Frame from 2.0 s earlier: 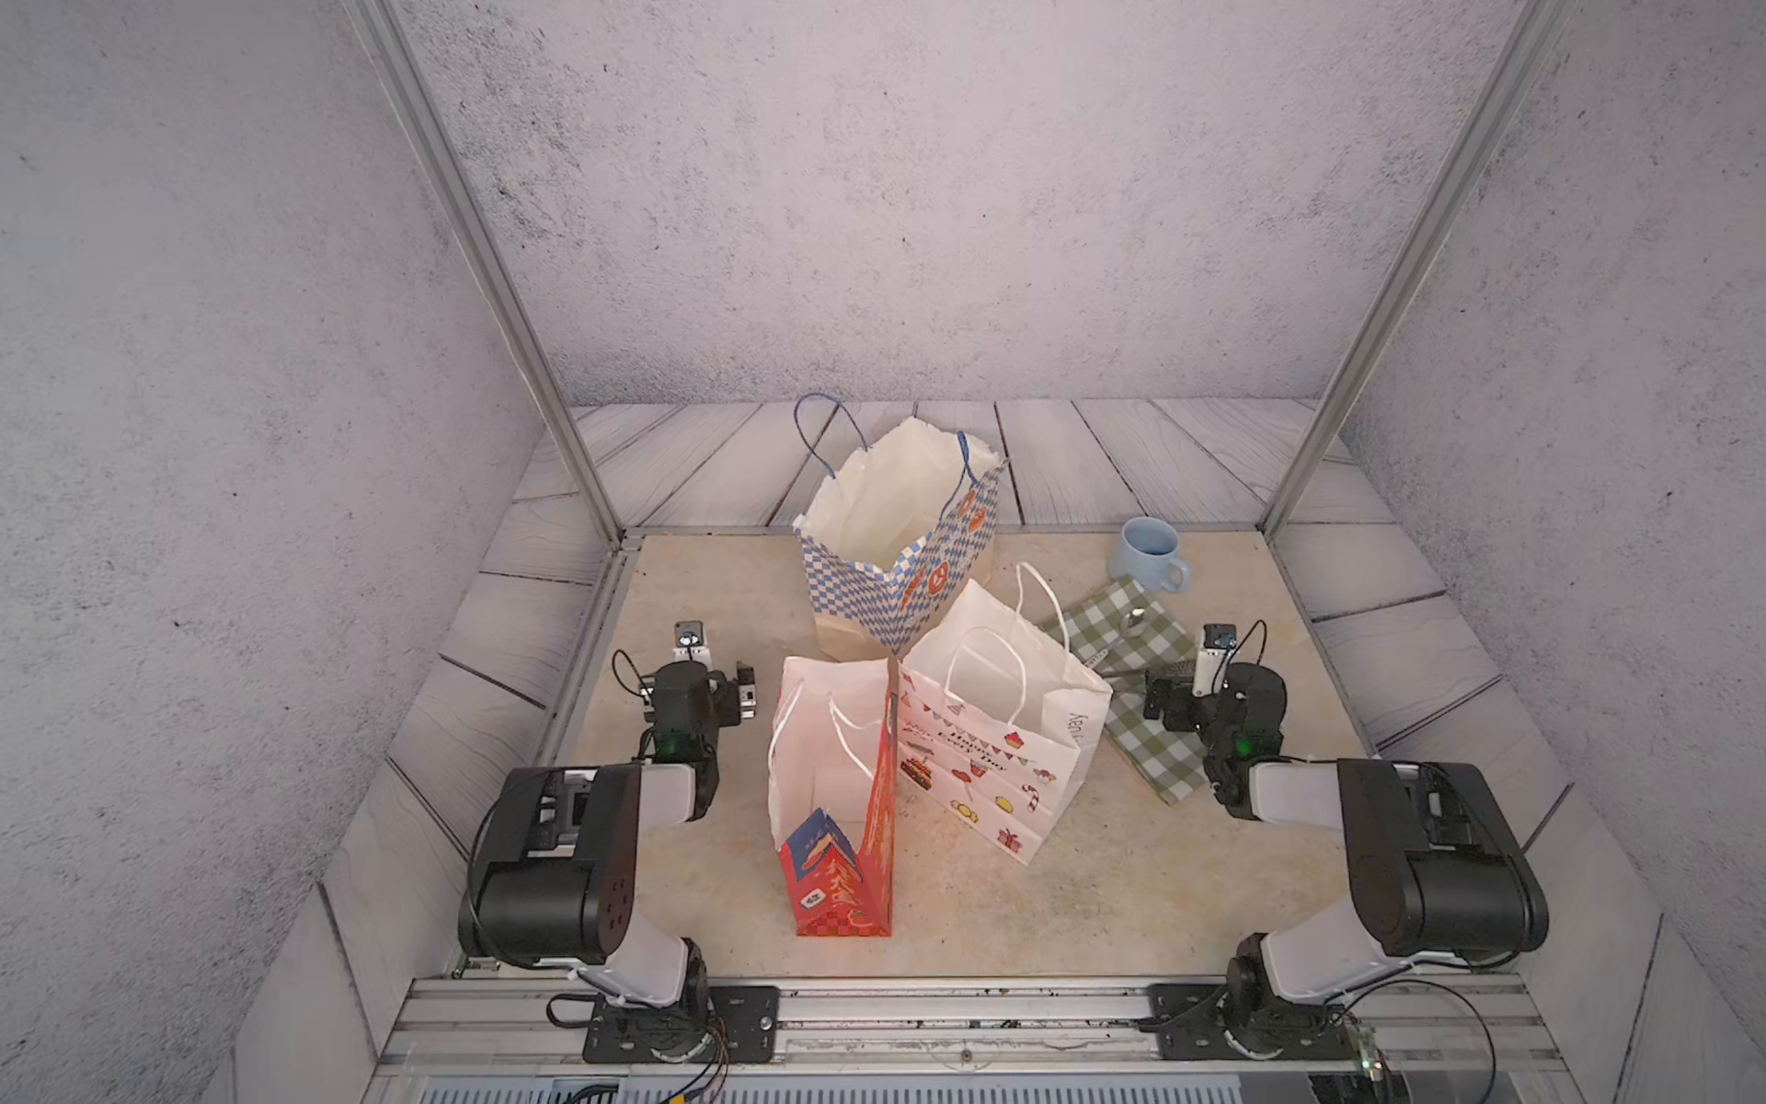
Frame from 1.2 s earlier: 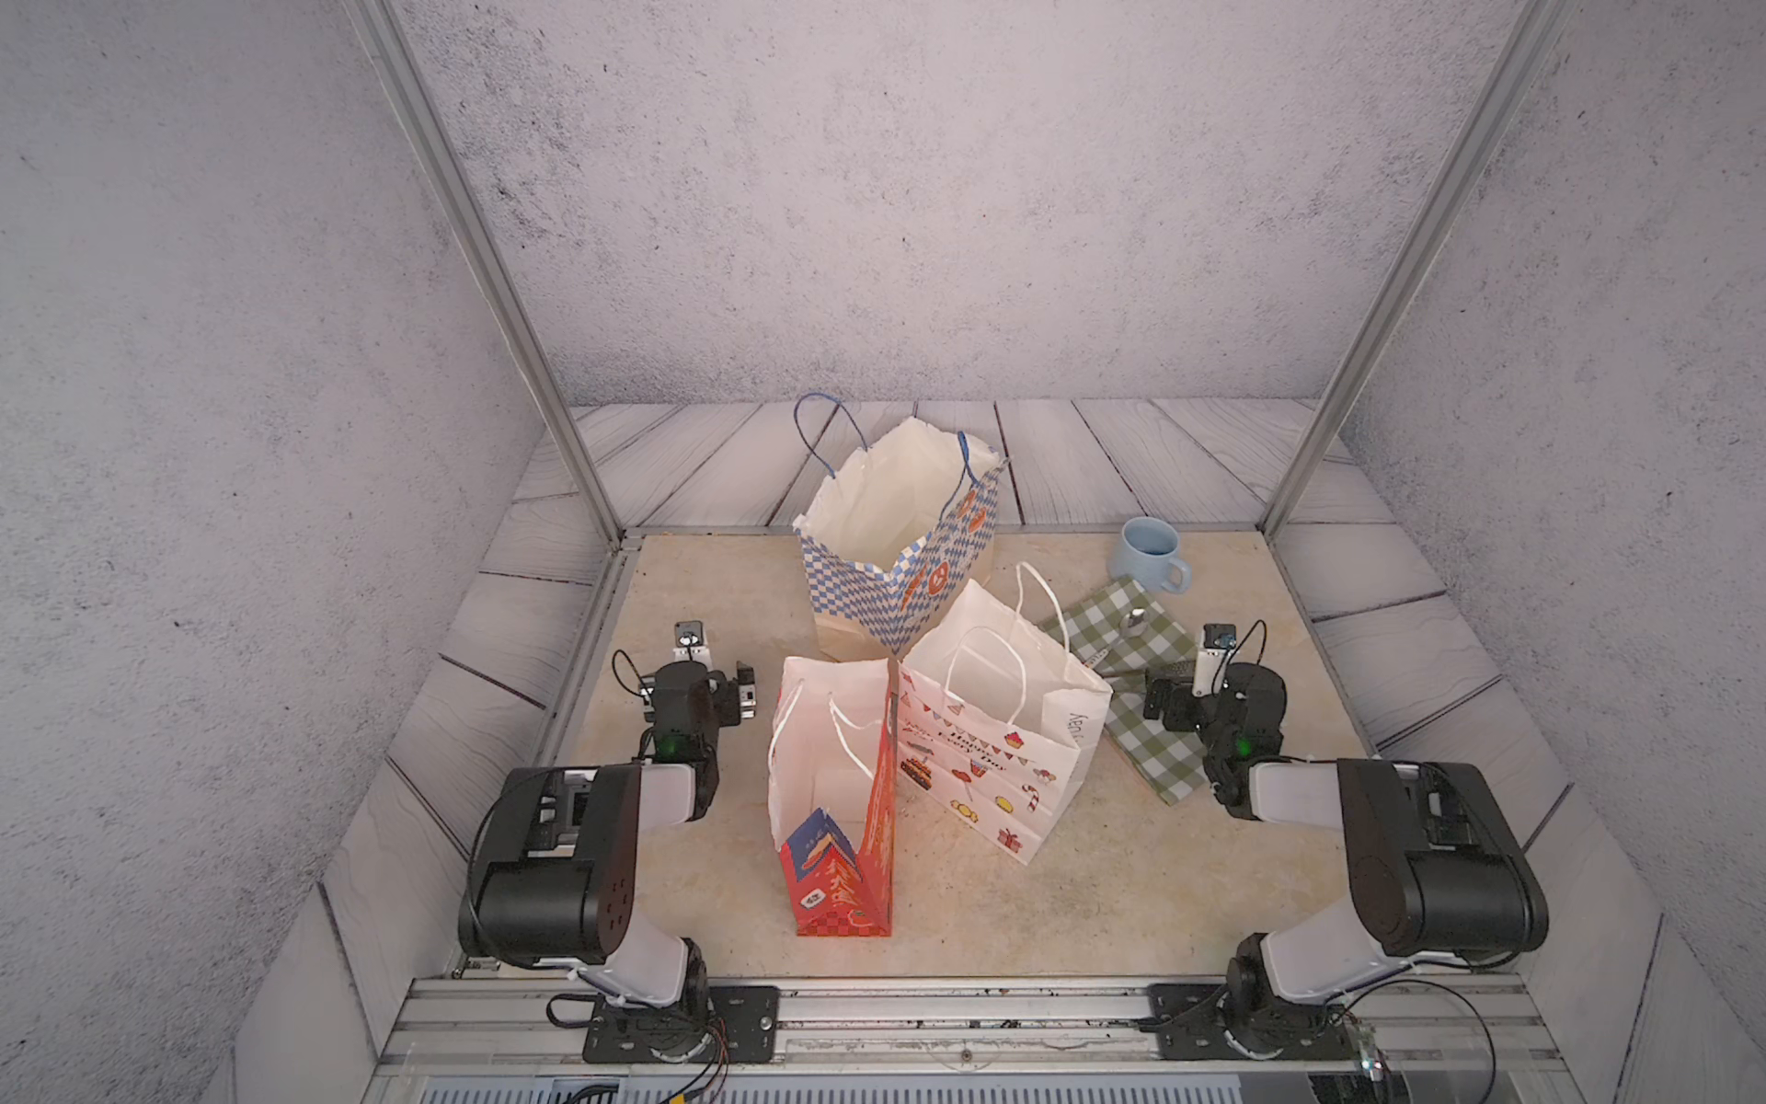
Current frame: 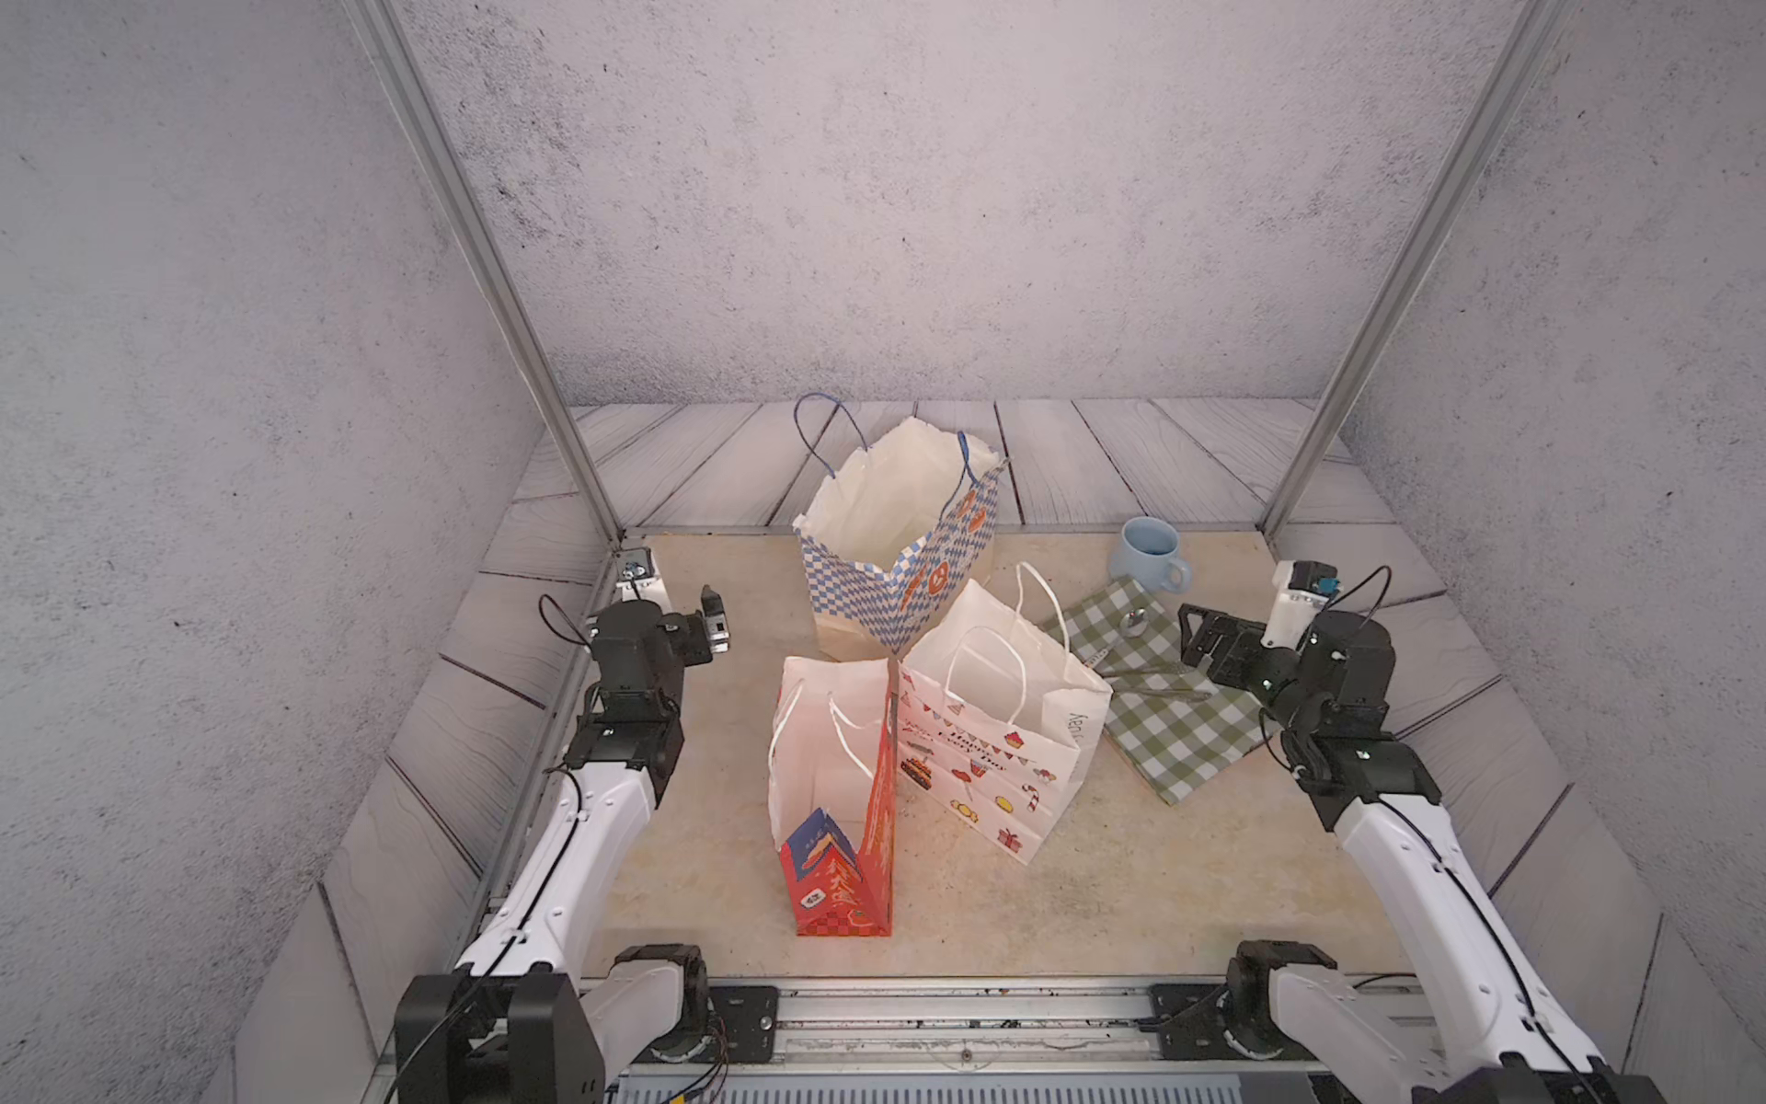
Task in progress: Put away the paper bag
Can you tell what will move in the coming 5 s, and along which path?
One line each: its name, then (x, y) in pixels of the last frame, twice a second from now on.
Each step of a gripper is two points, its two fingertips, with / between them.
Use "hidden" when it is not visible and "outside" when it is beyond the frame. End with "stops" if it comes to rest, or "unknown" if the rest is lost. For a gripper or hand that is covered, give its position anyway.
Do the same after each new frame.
white Happy Every Day paper bag: (999, 723) (999, 723) (999, 723) (999, 723) (999, 723) (999, 723) (999, 723) (996, 718) (1051, 678) (1115, 631) (1111, 600)
robot's left gripper: (626, 604)/(706, 591) (634, 576)/(717, 569) (639, 592)/(720, 575) (642, 600)/(724, 583) (645, 594)/(727, 578) (637, 597)/(721, 581) (637, 597)/(719, 580) (638, 596)/(720, 579) (680, 543)/(759, 544) (837, 542)/(897, 607) (920, 573)/(960, 666)
robot's right gripper: (1186, 609)/(1253, 627) (1177, 578)/(1238, 581) (1120, 578)/(1178, 564) (1128, 699)/(1187, 659) (1081, 778)/(1115, 739) (1043, 752)/(1066, 715) (1038, 754)/(1055, 726) (1044, 745)/(1049, 736) (1097, 714)/(1098, 712) (1200, 673)/(1202, 672) (1208, 662)/(1210, 661)

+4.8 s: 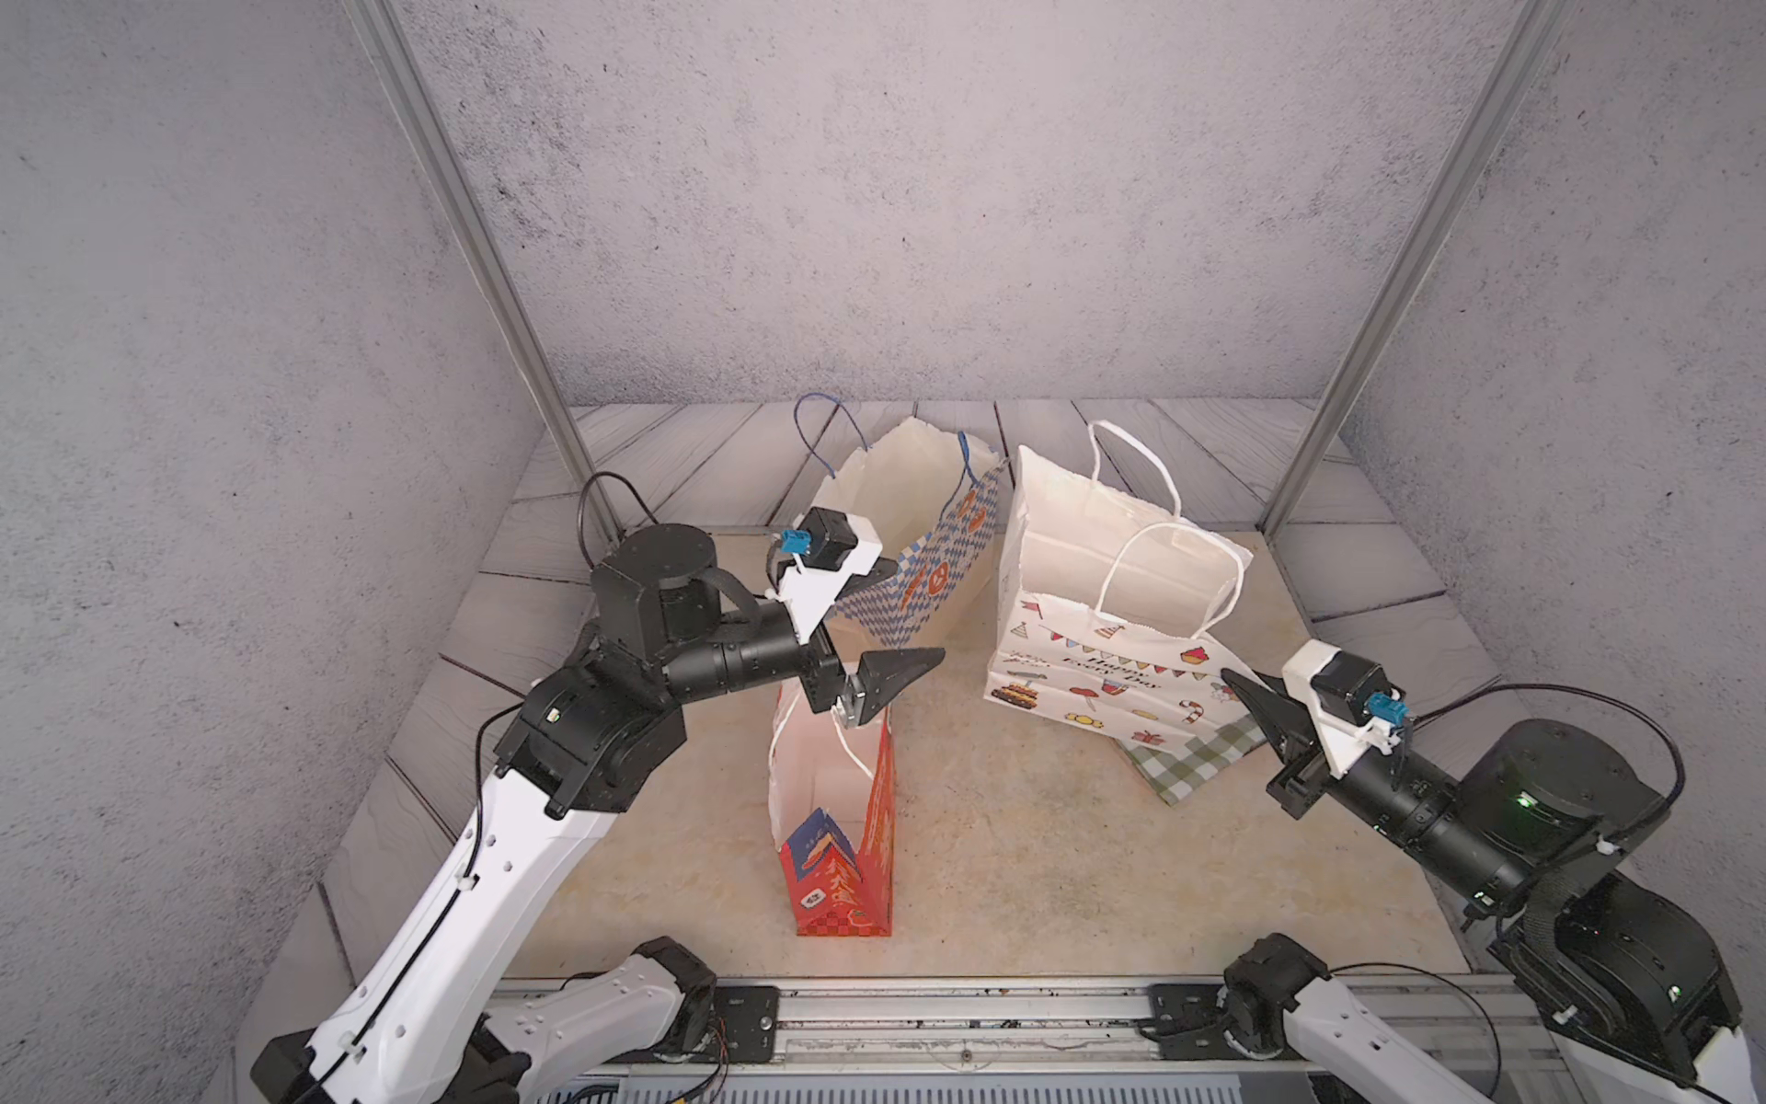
white Happy Every Day paper bag: (1115, 604) (1105, 595) (1091, 581) (1080, 582) (1077, 618) (1064, 633) (1056, 650) (1062, 667) (1060, 657) (1073, 656) (1078, 659)
robot's left gripper: (897, 570)/(941, 655) (961, 568)/(996, 664) (961, 558)/(1011, 651) (948, 569)/(993, 645) (979, 610)/(1001, 673) (972, 604)/(989, 649) (990, 631)/(996, 655) (991, 636)/(992, 639) (982, 616)/(984, 619) (991, 614)/(992, 617) (998, 615)/(999, 618)
robot's right gripper: (1219, 668)/(1221, 666) (1203, 658)/(1204, 656) (1195, 648)/(1197, 646) (1199, 643)/(1200, 642) (1188, 653)/(1189, 651) (1179, 672)/(1181, 670) (1157, 666)/(1158, 664) (1149, 679)/(1168, 652) (1197, 713)/(1253, 666) (1135, 680)/(1188, 635) (1143, 670)/(1162, 642)

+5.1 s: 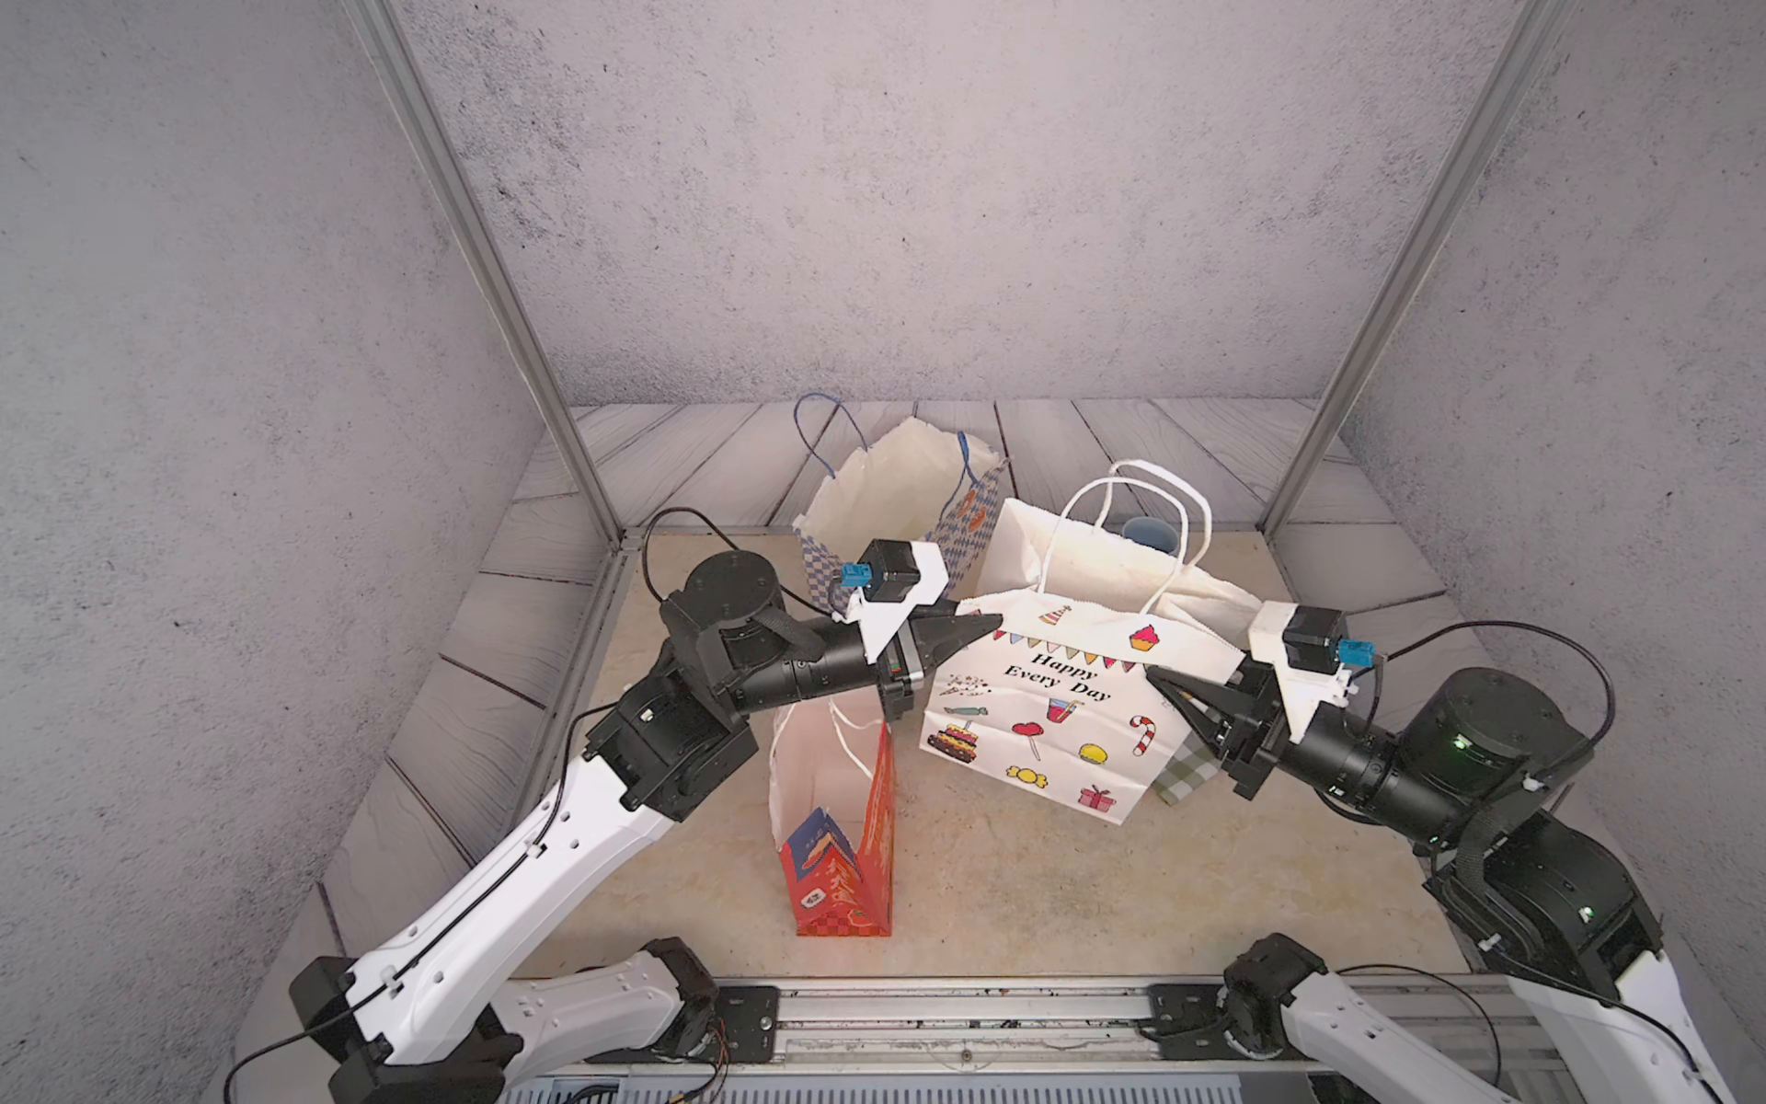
white Happy Every Day paper bag: (1079, 660) (1087, 666) (1095, 671) (1102, 681) (1109, 704) (1107, 693) (1079, 676) (1072, 678) (1068, 677) (1068, 667) (1073, 689)
robot's left gripper: (999, 616)/(1000, 619) (960, 552)/(1008, 643) (910, 532)/(968, 604) (968, 568)/(989, 661) (988, 615)/(976, 718) (990, 612)/(981, 717) (986, 600)/(995, 665) (987, 602)/(995, 643) (988, 606)/(993, 631) (992, 614)/(993, 617) (995, 627)/(996, 630)
robot's right gripper: (1144, 668)/(1157, 650) (1155, 665)/(1157, 662) (1183, 680)/(1184, 678) (1189, 694)/(1190, 691) (1193, 698)/(1194, 696) (1195, 690)/(1196, 687) (1158, 657)/(1159, 654) (1150, 646)/(1151, 644) (1148, 645)/(1150, 643) (1144, 661)/(1173, 629) (1190, 678)/(1267, 607)

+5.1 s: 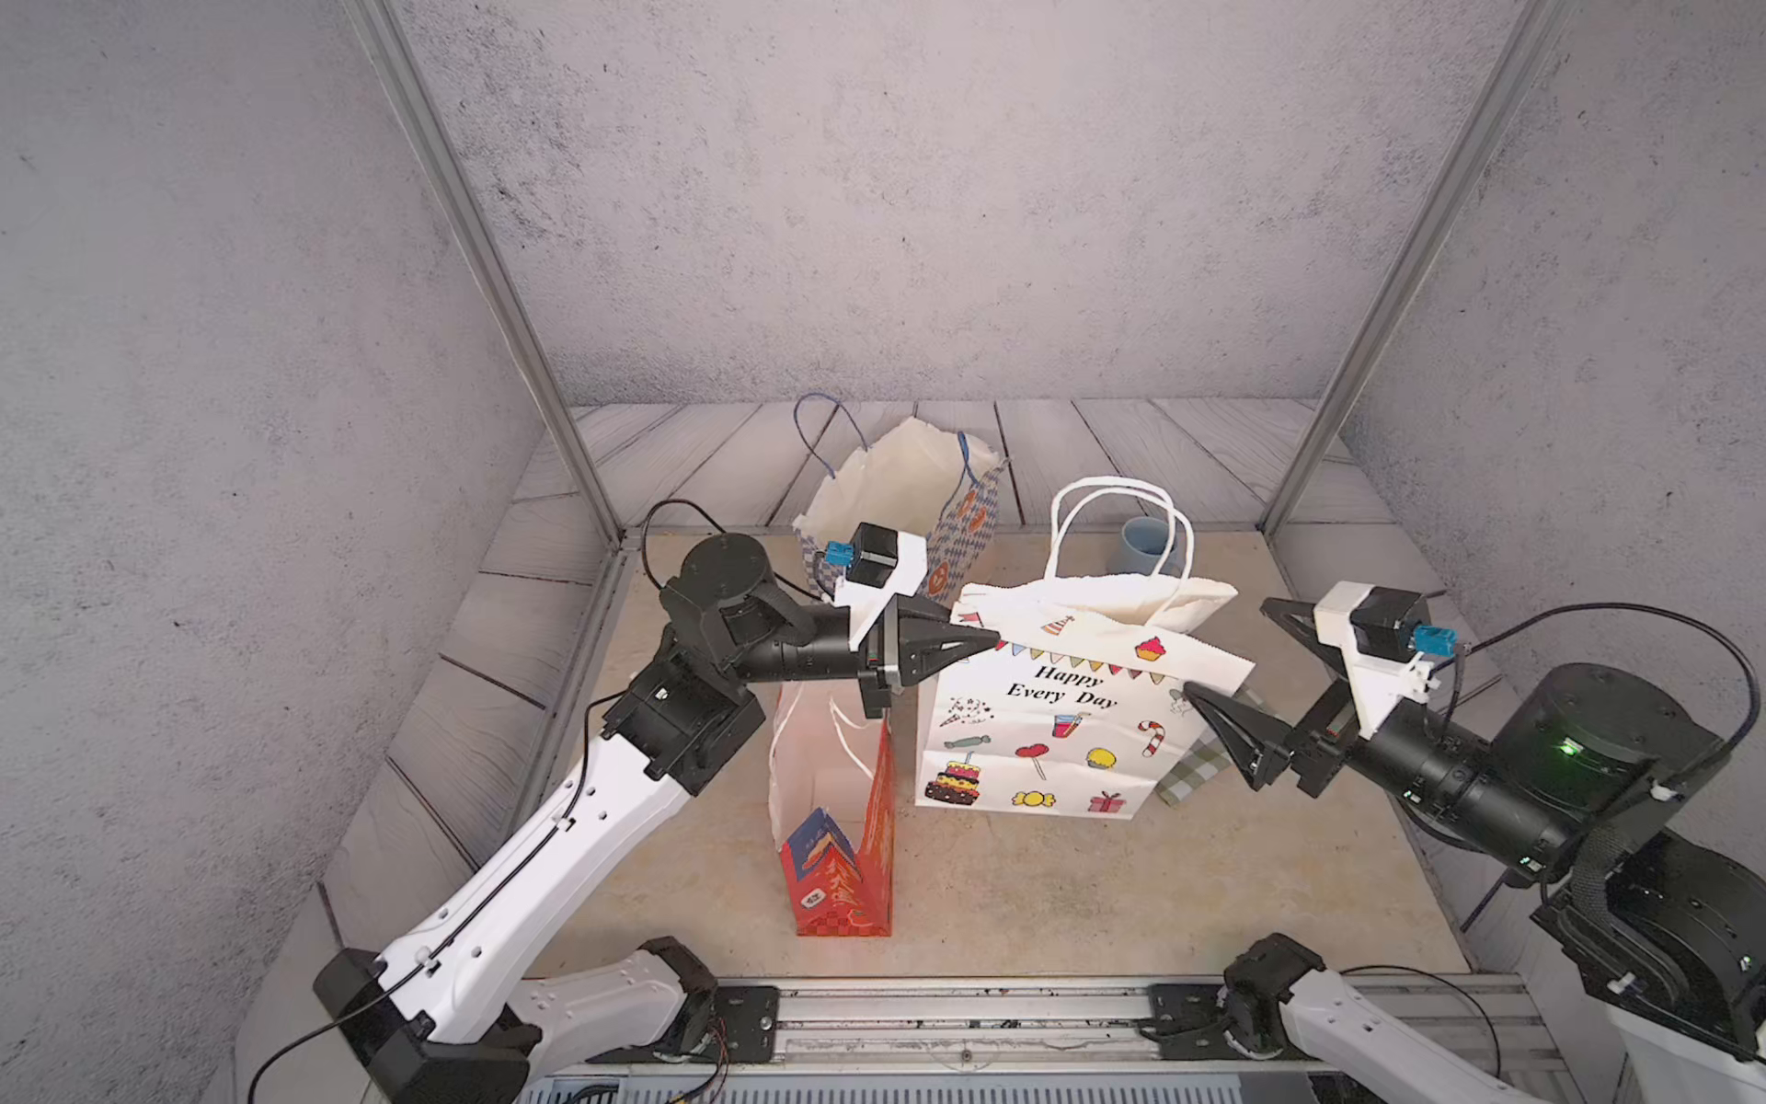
white Happy Every Day paper bag: (1073, 693) (1095, 726) (1093, 737) (1095, 712) (1082, 709) (1070, 714) (1069, 692) (1075, 686) (1073, 671) (1069, 646) (1076, 628)
robot's left gripper: (996, 633)/(997, 636) (997, 658)/(996, 661) (998, 658)/(997, 662) (1002, 600)/(1004, 672) (1012, 615)/(1016, 671) (1011, 642)/(1011, 659) (1001, 639)/(1001, 642) (999, 628)/(999, 631) (1004, 619)/(1004, 630) (986, 597)/(988, 642) (996, 620)/(995, 654)
robot's right gripper: (1181, 680)/(1256, 605) (1155, 714)/(1186, 628) (1161, 696)/(1167, 663) (1158, 657)/(1159, 655) (1149, 643)/(1150, 640) (1144, 638)/(1145, 635) (1135, 654)/(1159, 611) (1121, 697)/(1143, 643) (1121, 684)/(1128, 662) (1128, 667)/(1128, 664) (1129, 656)/(1129, 654)

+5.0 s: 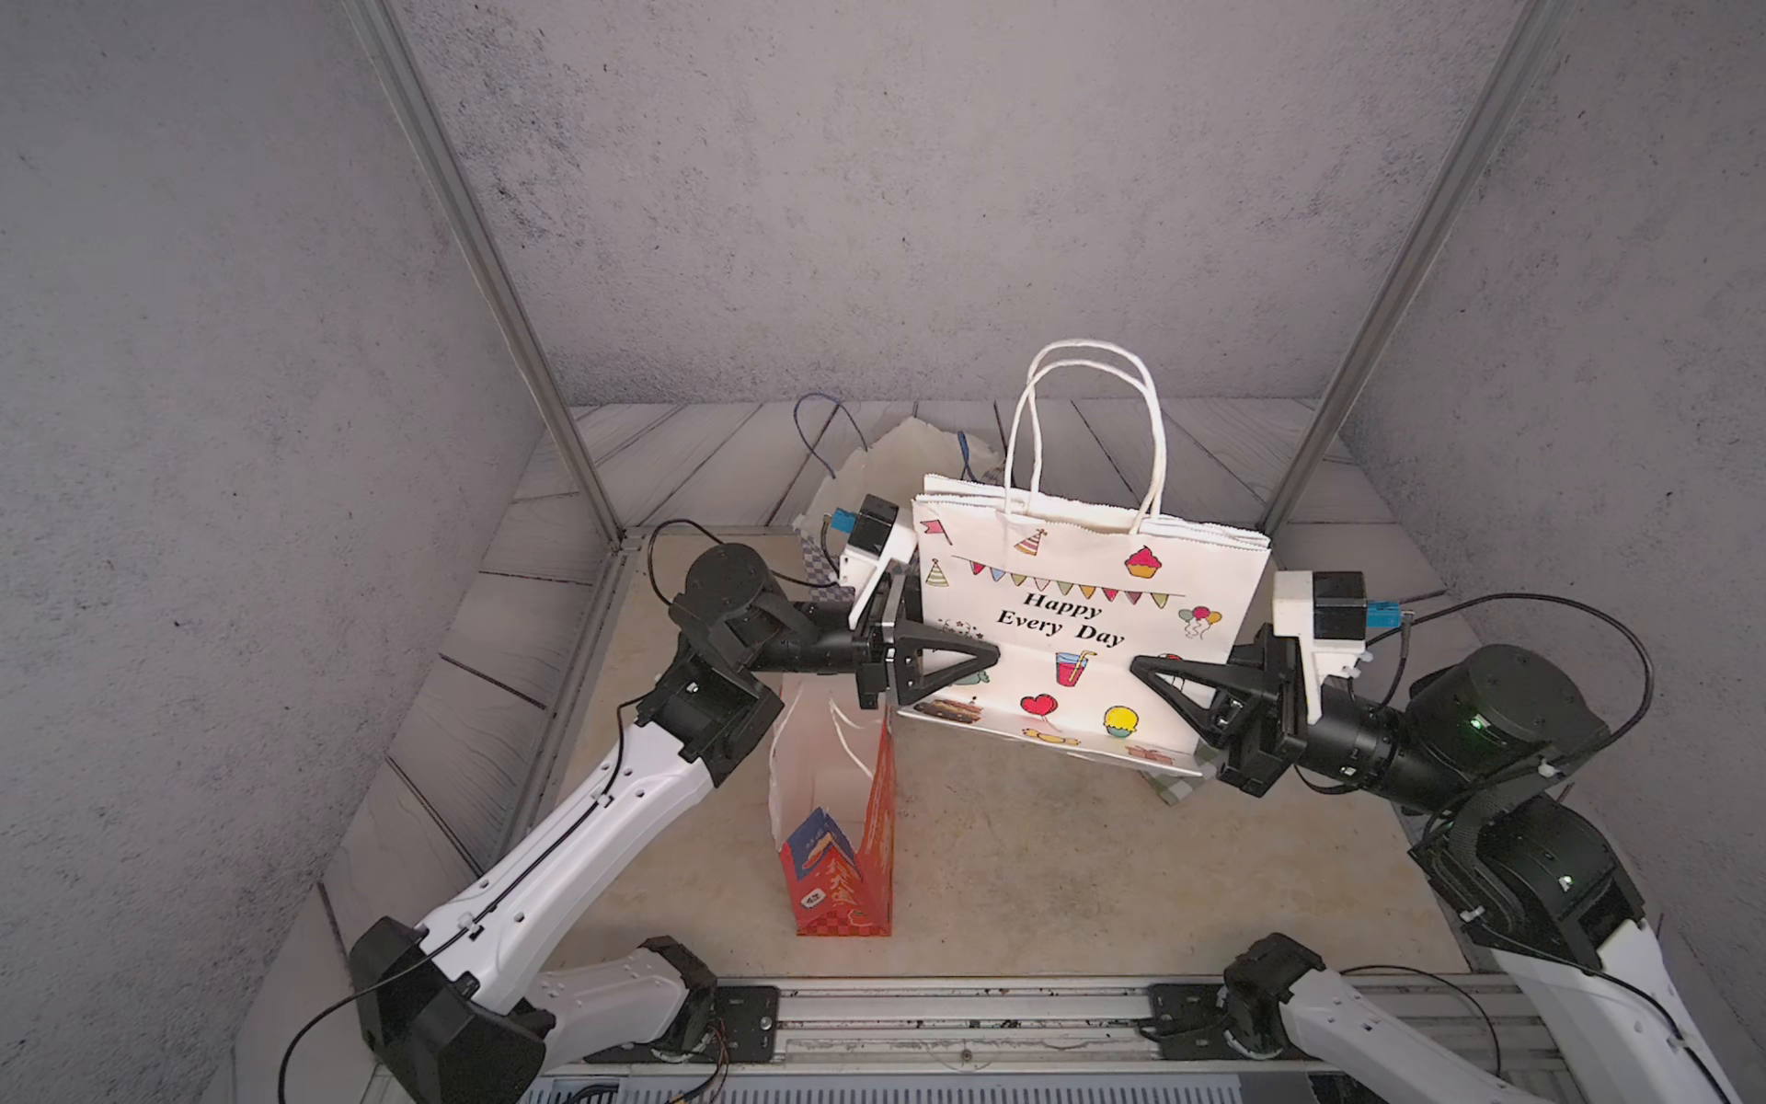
white Happy Every Day paper bag: (1076, 627) (1074, 627) (1064, 601) (1072, 599) (1079, 604) (1092, 623) (1142, 618) (1145, 615) (1118, 615) (1090, 615) (1082, 615)
robot's left gripper: (996, 622)/(995, 653) (992, 642)/(992, 644) (981, 631)/(981, 634) (992, 636)/(992, 639) (997, 632)/(997, 635) (1000, 594)/(999, 660) (928, 550)/(952, 638) (977, 587)/(985, 671) (997, 621)/(992, 666) (995, 645)/(995, 648) (992, 644)/(992, 647)
robot's right gripper: (1129, 656)/(1129, 654) (1128, 664)/(1135, 639) (1254, 711)/(1312, 642) (1138, 725)/(1180, 650) (1118, 708)/(1126, 662) (1122, 681)/(1123, 678) (1167, 681)/(1168, 678) (1172, 668)/(1173, 665) (1126, 680)/(1126, 677) (1123, 688)/(1131, 645) (1145, 657)/(1146, 654)

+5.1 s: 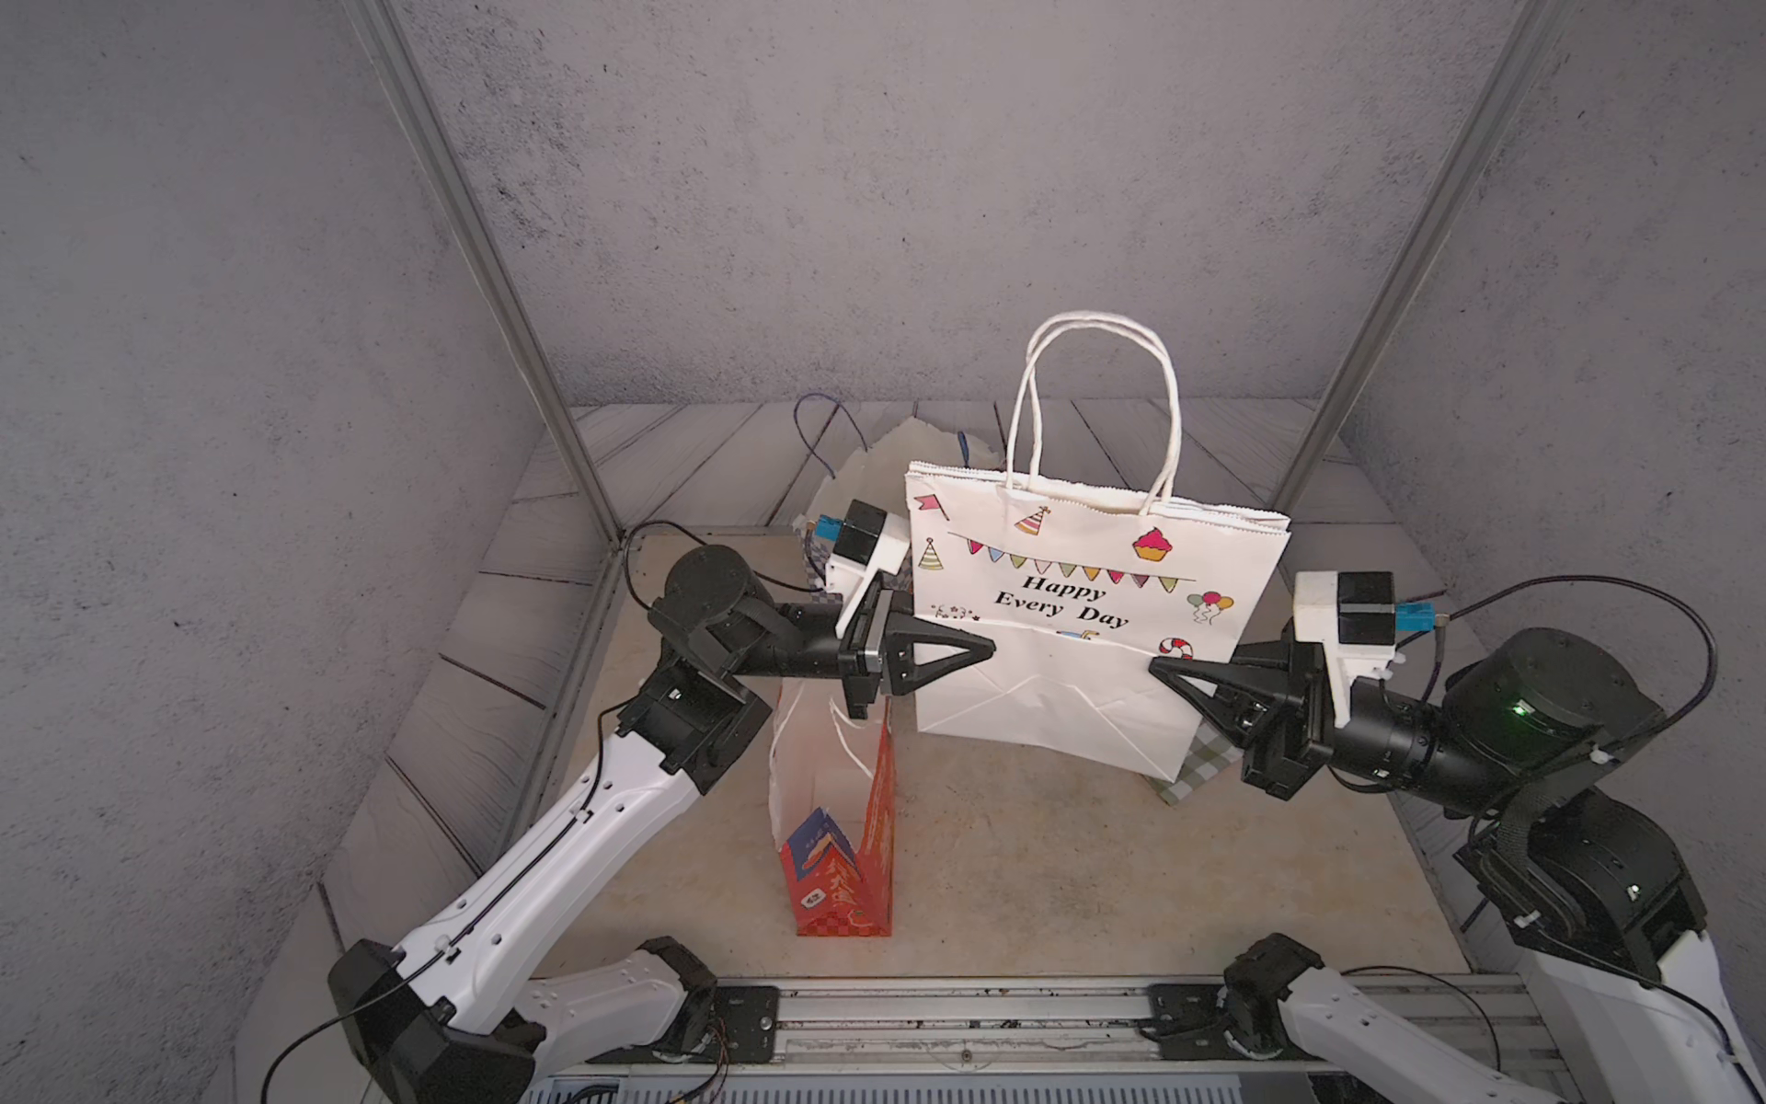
white Happy Every Day paper bag: (1082, 615) (1083, 619) (1082, 625) (1082, 629) (1082, 632) (1082, 627) (1082, 620) (1084, 618) (1092, 617) (1086, 631) (1079, 651)
robot's right gripper: (1143, 658)/(1144, 655) (1149, 625)/(1159, 600) (1145, 599)/(1162, 559) (1159, 559)/(1175, 526) (1184, 530)/(1194, 511) (1183, 649)/(1230, 586) (1130, 687)/(1151, 645) (1120, 668)/(1121, 665) (1129, 677)/(1130, 674) (1129, 692)/(1130, 690) (1129, 703)/(1130, 700)

